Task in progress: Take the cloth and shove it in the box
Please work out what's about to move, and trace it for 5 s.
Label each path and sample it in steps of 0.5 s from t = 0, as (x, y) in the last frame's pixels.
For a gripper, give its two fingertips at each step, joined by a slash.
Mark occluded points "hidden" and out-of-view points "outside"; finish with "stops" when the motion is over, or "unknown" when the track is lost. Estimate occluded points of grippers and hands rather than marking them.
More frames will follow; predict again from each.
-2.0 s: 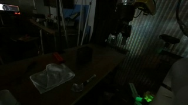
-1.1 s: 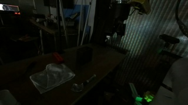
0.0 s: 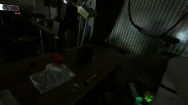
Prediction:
white cloth: (52, 78) (52, 77) (52, 77) (52, 77) (53, 75) (57, 73) (63, 62) (77, 52) (87, 44) (87, 49) (87, 50)
black robot gripper: (57, 42)/(66, 41) (55, 55)/(62, 52) (53, 67)/(58, 64) (51, 78)/(54, 75) (55, 74)/(55, 73) (58, 70)/(59, 69) (63, 58)/(63, 57) (76, 48)/(77, 47) (86, 41)/(87, 40) (84, 51)/(85, 50) (83, 53)/(84, 51)

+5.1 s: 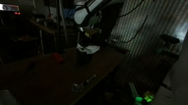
white cloth: (87, 50) (86, 50) (84, 50) (83, 51) (85, 52) (84, 52) (84, 52) (83, 52) (83, 53) (83, 56) (81, 59)
black box: (84, 56) (84, 56) (84, 56) (83, 56) (84, 57) (84, 57) (84, 57) (84, 57) (84, 57) (83, 58) (81, 59)
black robot gripper: (83, 53)/(84, 52) (82, 54)/(83, 53) (82, 55)/(82, 54) (82, 54)/(82, 53) (85, 50)/(84, 49) (88, 47)/(87, 46) (89, 50)/(89, 49) (88, 51)/(87, 50) (85, 52)/(84, 51) (83, 57)/(83, 56) (82, 62)/(81, 61)

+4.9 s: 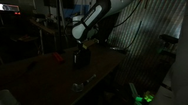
black robot gripper: (82, 62)/(81, 61) (82, 61)/(82, 60) (84, 57)/(84, 56) (85, 51)/(84, 50) (82, 49)/(81, 48) (79, 53)/(78, 52) (79, 56)/(78, 55) (79, 57)/(79, 56) (80, 58)/(80, 57) (82, 59)/(81, 58) (82, 59)/(81, 58)

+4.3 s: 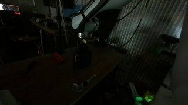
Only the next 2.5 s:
black robot gripper: (82, 59)/(81, 58) (82, 59)/(81, 58) (82, 59)/(81, 58) (81, 55)/(80, 54) (82, 48)/(81, 47) (83, 47)/(82, 46)

